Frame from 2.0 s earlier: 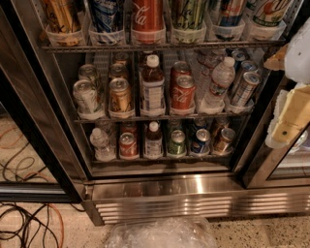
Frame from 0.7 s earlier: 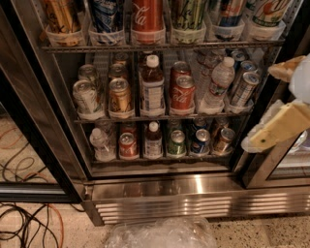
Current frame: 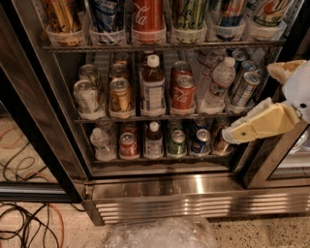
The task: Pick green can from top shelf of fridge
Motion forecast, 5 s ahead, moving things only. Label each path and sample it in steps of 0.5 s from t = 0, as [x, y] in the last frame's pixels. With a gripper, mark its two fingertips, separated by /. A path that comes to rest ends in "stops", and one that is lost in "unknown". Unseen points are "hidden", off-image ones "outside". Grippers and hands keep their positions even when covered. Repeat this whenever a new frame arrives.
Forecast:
robot gripper: [225, 134]/[269, 68] [225, 133]/[268, 67] [225, 129]/[272, 65] [225, 120]/[280, 59] [218, 108]/[281, 49] [205, 100]/[275, 44] [191, 97]/[266, 49] [178, 94]/[256, 43] [174, 91]/[252, 42] [172, 87]/[251, 44] [177, 82]/[255, 42]

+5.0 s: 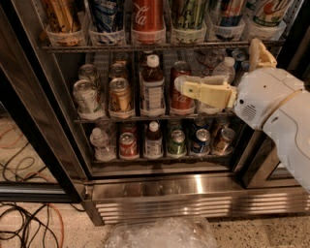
robot gripper: [177, 82]/[255, 42] [182, 75]/[260, 34] [182, 66]/[257, 26] [179, 56]/[251, 17] [182, 49]/[242, 16] [189, 43]/[232, 18] [196, 36]/[221, 20] [190, 37]/[225, 19] [189, 36]/[223, 17] [185, 33]/[219, 15] [180, 28]/[214, 11]

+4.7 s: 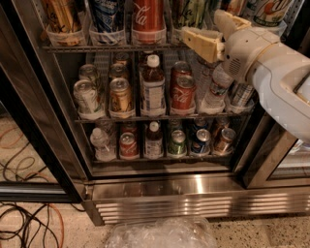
green soda can: [188, 19] [188, 19] [188, 19] [188, 19] [188, 19] [188, 19] [187, 18] [187, 18] [187, 17] [187, 14] [186, 13]
robot gripper: [184, 31]/[217, 14] [178, 26]/[212, 9] [172, 19]/[208, 4] [168, 14]/[206, 0] [167, 15]/[204, 0] [170, 14]/[203, 1] [171, 14]/[203, 1] [171, 14]/[202, 1] [171, 11]/[203, 1] [171, 7]/[204, 0] [170, 3]/[203, 0]

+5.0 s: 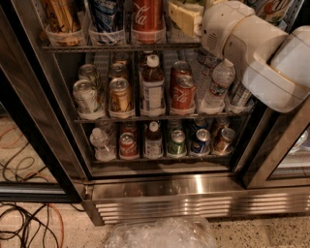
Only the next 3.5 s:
green soda can: [186, 13] [185, 15] [184, 21] [187, 28] [189, 38] [188, 46] [171, 62] [157, 77]
robot gripper: [170, 3]/[203, 0] [167, 7]/[204, 0] [163, 20]/[205, 0] [166, 35]/[208, 13] [169, 51]/[211, 26] [168, 61]/[209, 34] [151, 76]/[192, 48] [137, 92]/[178, 62]

